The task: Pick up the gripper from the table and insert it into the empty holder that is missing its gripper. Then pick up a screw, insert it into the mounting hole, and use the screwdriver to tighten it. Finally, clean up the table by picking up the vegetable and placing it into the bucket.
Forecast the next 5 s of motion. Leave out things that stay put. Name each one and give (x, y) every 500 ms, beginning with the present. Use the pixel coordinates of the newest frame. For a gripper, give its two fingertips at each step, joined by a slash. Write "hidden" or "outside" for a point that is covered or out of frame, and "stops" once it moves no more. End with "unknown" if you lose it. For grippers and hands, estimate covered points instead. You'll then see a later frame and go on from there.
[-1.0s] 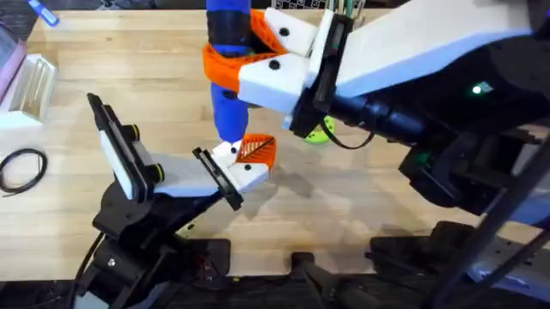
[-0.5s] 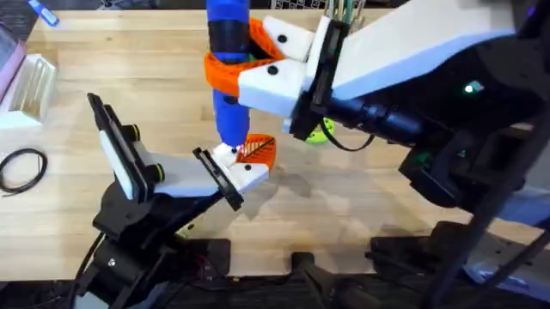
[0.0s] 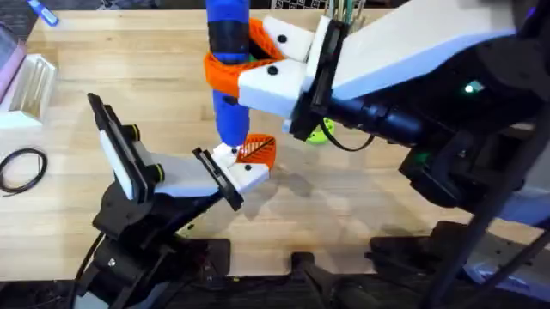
blue electric screwdriver: (229, 65) (292, 75) (354, 84) (391, 90) stops
left gripper: (272, 136)/(275, 139) (272, 136)/(275, 139) (272, 136)/(275, 139) (270, 134)/(278, 142) (263, 128)/(284, 148) (257, 121)/(290, 154) (238, 124)/(253, 159) (216, 128)/(205, 163) (194, 132)/(156, 167) (197, 136)/(157, 163) (197, 143)/(159, 169)
right gripper: (206, 57)/(234, 23) (272, 69)/(291, 40) (338, 81)/(348, 57) (375, 91)/(387, 65) (367, 97)/(397, 59) (359, 103)/(407, 53) (355, 98)/(408, 48) (353, 89)/(407, 43) (350, 80)/(407, 39) stops

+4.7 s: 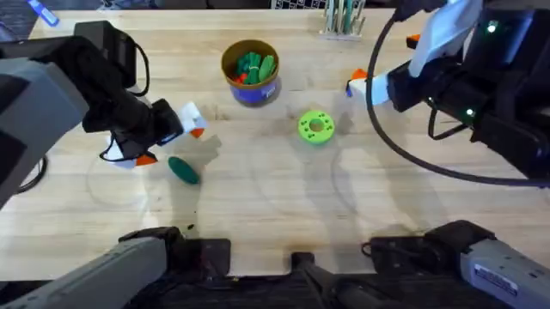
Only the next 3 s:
dark green toy cucumber: (183, 170) (183, 171) (183, 172) (183, 173) (187, 143) (209, 58) (243, 65)
left gripper: (198, 137)/(157, 161) (196, 147)/(161, 174) (194, 157)/(164, 186) (192, 167)/(168, 198) (194, 134)/(179, 154) (220, 49)/(203, 67) (252, 57)/(235, 79)
right gripper: (350, 80)/(407, 39) (349, 80)/(406, 39) (349, 81)/(406, 40) (349, 82)/(406, 41) (352, 68)/(409, 27) (351, 62)/(411, 21) (351, 60)/(411, 21)

